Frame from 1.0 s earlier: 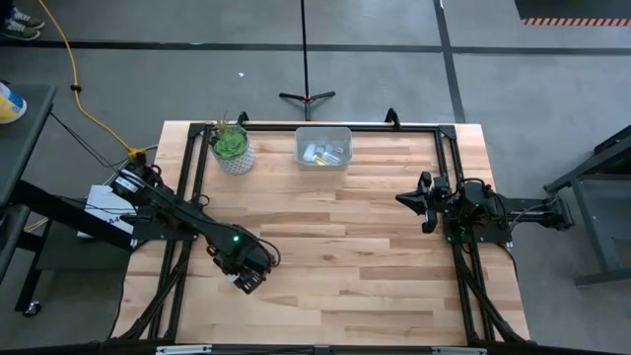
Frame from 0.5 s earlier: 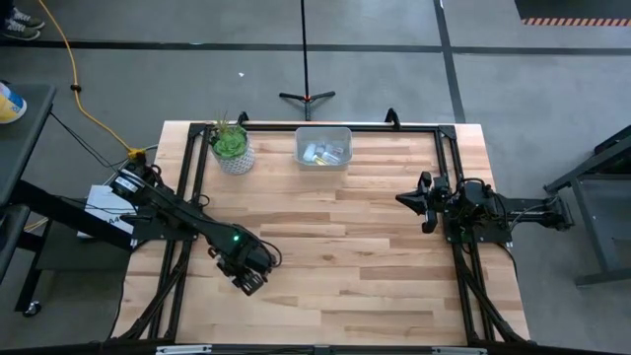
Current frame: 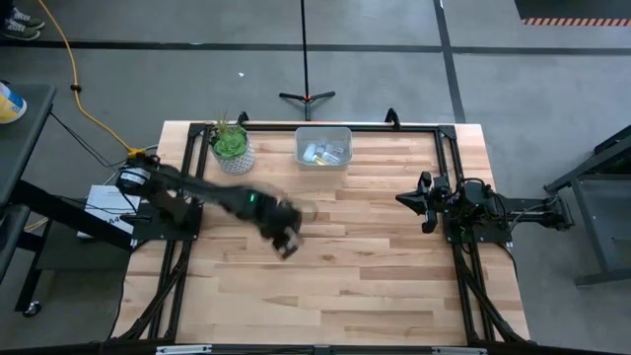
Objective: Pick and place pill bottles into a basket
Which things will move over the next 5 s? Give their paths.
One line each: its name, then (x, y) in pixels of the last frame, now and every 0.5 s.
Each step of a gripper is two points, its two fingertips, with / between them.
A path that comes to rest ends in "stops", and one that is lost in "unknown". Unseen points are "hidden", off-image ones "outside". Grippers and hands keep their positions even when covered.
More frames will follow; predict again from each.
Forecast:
white pill bottle: (292, 238) (301, 201) (311, 165) (315, 150) (318, 156) stops
robot's left gripper: (279, 237)/(286, 244) (308, 146)/(316, 152) (304, 138)/(312, 143) (303, 134)/(315, 141) (326, 147)/(328, 153) (284, 168)/(284, 172) (239, 195)/(239, 197) (242, 206)/(241, 207) (246, 207)/(246, 209) (247, 206)/(247, 208) (248, 201)/(245, 214)

